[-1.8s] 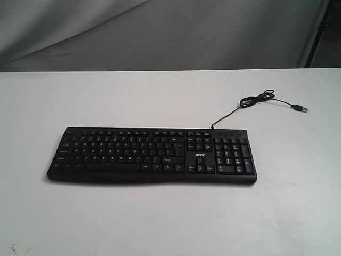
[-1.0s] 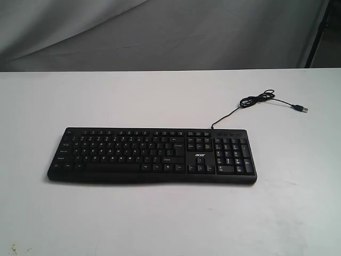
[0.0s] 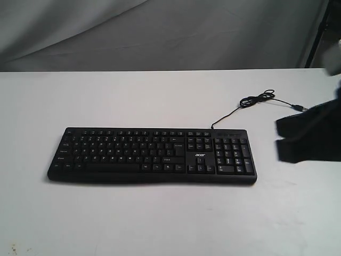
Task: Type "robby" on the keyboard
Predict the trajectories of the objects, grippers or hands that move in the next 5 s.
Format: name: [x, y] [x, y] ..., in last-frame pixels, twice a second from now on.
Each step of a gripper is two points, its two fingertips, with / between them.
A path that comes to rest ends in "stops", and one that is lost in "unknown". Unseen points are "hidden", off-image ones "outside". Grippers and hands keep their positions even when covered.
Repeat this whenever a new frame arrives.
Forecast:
robot's right gripper: [274, 131]/[274, 131] [102, 116]/[102, 116] [88, 127]/[88, 127] [95, 142]/[95, 142] [96, 136]/[96, 136] [99, 141]/[99, 141] [100, 143]/[100, 143] [109, 126]/[109, 126] [143, 141]/[143, 141] [144, 143]/[144, 143] [143, 145]/[143, 145]

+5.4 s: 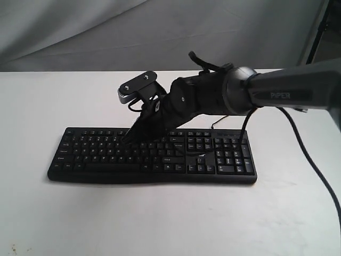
robot's right gripper: [139, 134]/[139, 134] [105, 151]/[105, 151] [109, 159]/[109, 159] [112, 155]/[112, 155] [111, 154]/[111, 154] [111, 156]/[111, 156] [111, 153]/[111, 153] [112, 132]/[112, 132] [114, 139]/[114, 139] [115, 142]/[115, 142] [113, 130]/[113, 130]

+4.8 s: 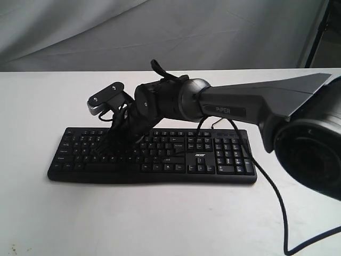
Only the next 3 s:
robot's right gripper: [116, 145]/[116, 145] [167, 120]/[167, 120] [220, 161]/[220, 161] outside outside stops

